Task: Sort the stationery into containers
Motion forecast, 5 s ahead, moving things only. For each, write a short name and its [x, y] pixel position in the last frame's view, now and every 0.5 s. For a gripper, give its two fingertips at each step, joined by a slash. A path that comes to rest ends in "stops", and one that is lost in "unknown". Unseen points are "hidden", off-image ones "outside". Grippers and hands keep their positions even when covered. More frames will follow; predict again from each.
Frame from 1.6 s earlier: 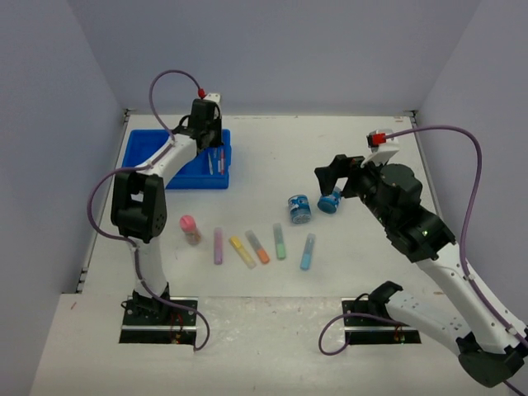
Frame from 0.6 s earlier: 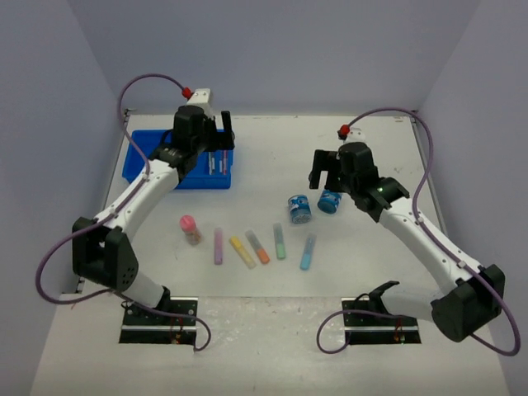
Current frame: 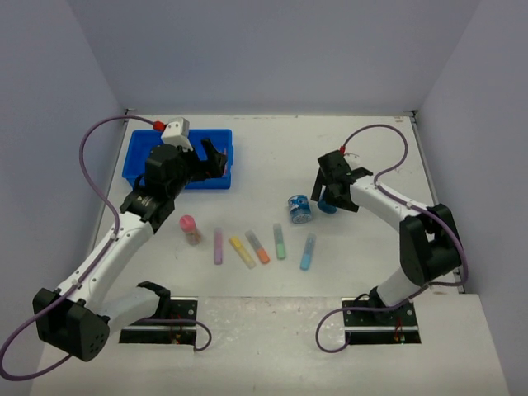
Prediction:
blue jar with patterned lid: [329, 200] [316, 195] [302, 190] [292, 191] [289, 195] [285, 189] [200, 130] hidden hidden hidden [194, 148]
robot's left gripper: [198, 159]/[226, 157] [216, 165]/[243, 166] [241, 163]/[262, 168] [276, 175]/[284, 189] [285, 188]/[289, 197] [275, 171]/[283, 179] [182, 123]/[202, 116] [176, 134]/[194, 128] [180, 136]/[198, 131] [182, 137]/[200, 131] [178, 133]/[202, 125]
robot's right gripper: [320, 200]/[347, 207] [320, 203]/[339, 208] [305, 194]/[324, 190] [281, 213]/[293, 196] [281, 215]/[292, 198] [282, 207]/[302, 183] [303, 188]/[332, 173] [298, 189]/[326, 175] [295, 191]/[322, 176] [293, 192]/[320, 178] [291, 192]/[318, 178]

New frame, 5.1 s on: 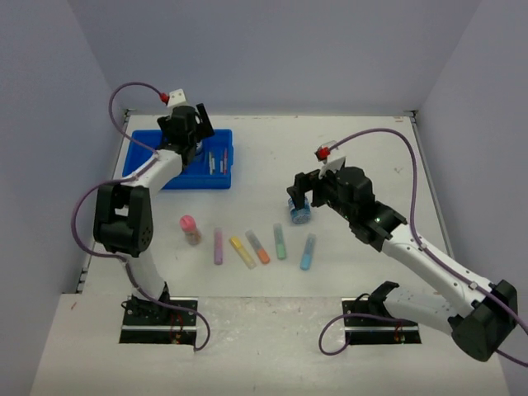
blue jar with patterned lid: [299, 209] [299, 209] [299, 209] [299, 209] [299, 209] [297, 206] [259, 172] [234, 174] [234, 183] stops
robot's left gripper: [179, 133]/[204, 124] [172, 142]/[197, 133] [251, 170]/[277, 178] [291, 188]/[302, 213] [296, 194]/[302, 220] [293, 199]/[299, 217] [256, 177]/[266, 174] [238, 182]/[238, 168] [238, 193]/[238, 176] stops
robot's right gripper: [289, 188]/[316, 177] [294, 197]/[321, 195] [318, 198]/[348, 203] [355, 194]/[384, 205] [345, 198]/[376, 205] [345, 198]/[376, 204] [308, 204]/[333, 192] [248, 196]/[270, 175] [227, 184]/[247, 161] [230, 195]/[249, 170] [221, 189]/[237, 169]

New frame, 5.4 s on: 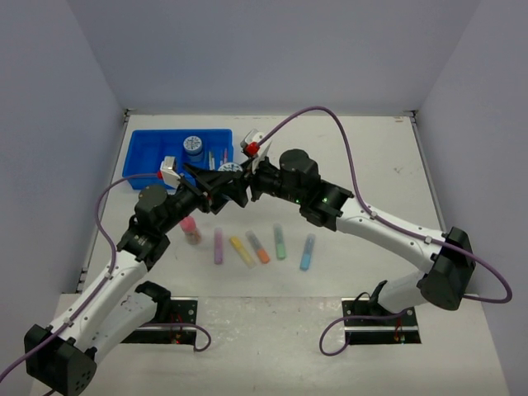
blue jar with patterned lid: [231, 180] [233, 171] [207, 157] [199, 156] [195, 154] [192, 157] [191, 161] stops
robot's left gripper: [235, 188]/[235, 173] [202, 169]/[211, 152] [126, 171]/[142, 154] [109, 179]/[137, 170] [117, 179]/[150, 174] [118, 178]/[151, 175] [111, 180]/[144, 177] [109, 180]/[143, 178] [110, 181]/[144, 176] [131, 193]/[162, 181] [151, 197]/[182, 190]
robot's right gripper: [221, 187]/[235, 169] [222, 176]/[238, 161] [197, 159]/[214, 148] [183, 163]/[199, 155] [187, 153]/[203, 147] [182, 157]/[197, 151] [183, 161]/[198, 156] [179, 160]/[199, 153] [184, 163]/[206, 153] [262, 171]/[291, 169] [310, 242]/[333, 246]

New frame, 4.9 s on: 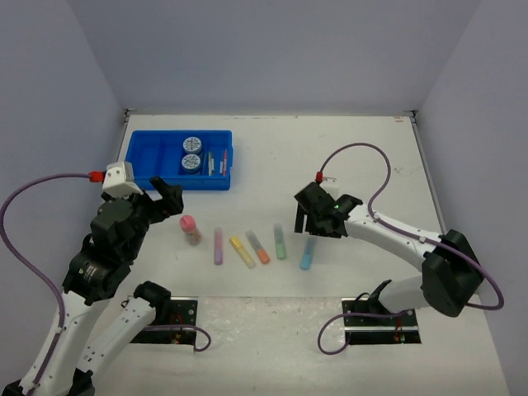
blue highlighter: [308, 252] [303, 244] [297, 237] [277, 222] [251, 205] [229, 160] [176, 143] [170, 152] [166, 158] hidden [164, 159]
robot's left gripper: [148, 194]/[179, 186] [156, 198]/[187, 193] [166, 195]/[196, 193] [231, 199]/[245, 202] [255, 199]/[259, 202] [231, 145]/[234, 145] [169, 124]/[172, 124] [162, 142]/[169, 141] [155, 131]/[182, 124] [187, 156]/[210, 146] [192, 162]/[214, 159]
robot's right gripper: [302, 228]/[327, 231] [305, 255]/[323, 258] [304, 256]/[309, 257] [273, 222]/[278, 221] [250, 217]/[254, 214] [250, 208]/[278, 200] [276, 201]/[304, 198] [271, 205]/[299, 201] [273, 214]/[296, 212] [277, 245]/[292, 242] [279, 250]/[285, 249]

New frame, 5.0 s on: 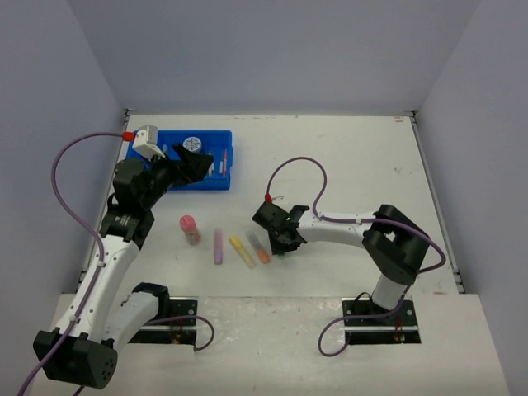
green highlighter: [280, 239] [268, 196] [267, 187] hidden hidden [177, 163] [177, 163] hidden [177, 163] hidden hidden
orange highlighter: [257, 247] [257, 247] [257, 247] [257, 247] [257, 247] [257, 247] [257, 247] [261, 240] [265, 198] [256, 165] [211, 138]
robot's left gripper: [190, 162]/[212, 157] [251, 181]/[264, 183] [274, 182]/[276, 182] [177, 98]/[180, 98] [163, 143]/[165, 144] [154, 145]/[178, 146] [160, 128]/[188, 119] [181, 157]/[206, 154] [245, 174]/[260, 176] [271, 181]/[271, 181] [186, 105]/[188, 105]
robot's right gripper: [278, 251]/[285, 249] [267, 207]/[274, 206] [257, 205]/[282, 198] [293, 196]/[324, 197] [290, 201]/[321, 200] [271, 215]/[298, 208] [254, 253]/[268, 244] [261, 254]/[266, 250] [263, 201]/[270, 199] [264, 199]/[270, 197] [284, 193]/[314, 194]

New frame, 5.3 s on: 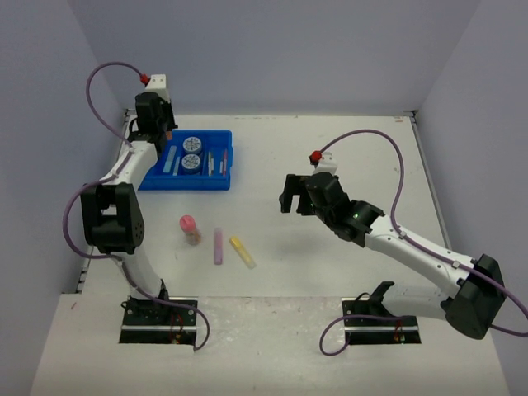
orange highlighter: [167, 124] [168, 151] [173, 158] [173, 158] [173, 158] [173, 158] hidden hidden hidden [173, 158] [173, 158]
yellow highlighter: [243, 252] [243, 252] [243, 252] [246, 249] [257, 211] [255, 169] [229, 123] hidden hidden hidden [167, 158]
robot's left gripper: [166, 115]/[168, 115] [156, 138]/[169, 138] [135, 128]/[162, 115] [149, 145]/[174, 135] [213, 166]/[230, 164] [257, 175]/[267, 177] [266, 149]/[269, 149] [165, 108]/[169, 108] [159, 134]/[165, 135] [152, 137]/[178, 140] [134, 142]/[165, 133]
robot's right gripper: [281, 197]/[310, 197] [262, 212]/[289, 206] [237, 239]/[253, 230] [248, 258]/[253, 254] [265, 210]/[271, 208] [263, 194]/[269, 193] [258, 193]/[288, 188] [291, 196]/[321, 195] [288, 196]/[317, 195] [277, 201]/[306, 198] [220, 237]/[247, 230]

